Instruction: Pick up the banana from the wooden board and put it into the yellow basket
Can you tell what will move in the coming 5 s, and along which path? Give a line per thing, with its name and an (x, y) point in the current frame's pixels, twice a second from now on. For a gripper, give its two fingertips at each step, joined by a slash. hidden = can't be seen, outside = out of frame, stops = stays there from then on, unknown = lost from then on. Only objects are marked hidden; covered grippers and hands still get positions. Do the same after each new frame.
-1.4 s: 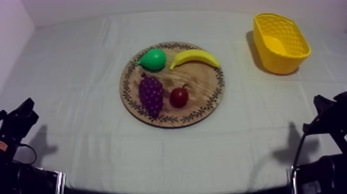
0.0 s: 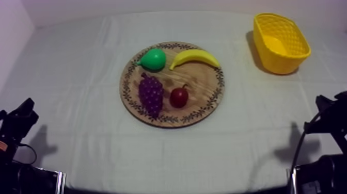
right gripper: (317, 100)/(320, 96) (318, 89)/(322, 84) (317, 61)/(321, 56) (314, 30)/(313, 24) (294, 31)/(288, 26) (259, 39)/(253, 35) (238, 52)/(234, 46) (217, 64)/(215, 56) (211, 68)/(209, 59) (198, 72)/(199, 60) (194, 73)/(196, 58)

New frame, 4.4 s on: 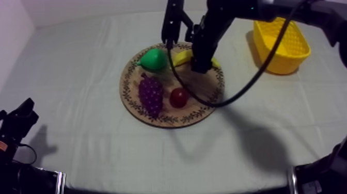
yellow banana: (195, 57) (195, 57) (195, 60) (202, 49) (235, 19) (259, 12) (269, 25) (279, 38) (275, 46) stops
right gripper: (200, 72)/(200, 60) (194, 73)/(196, 58) (195, 73)/(197, 60) (201, 61)/(203, 50) (233, 29)/(232, 21) (258, 18)/(254, 12) (270, 28)/(264, 22) (282, 37)/(273, 32) (284, 41)/(275, 34) (295, 37)/(282, 30) (309, 35)/(298, 20)

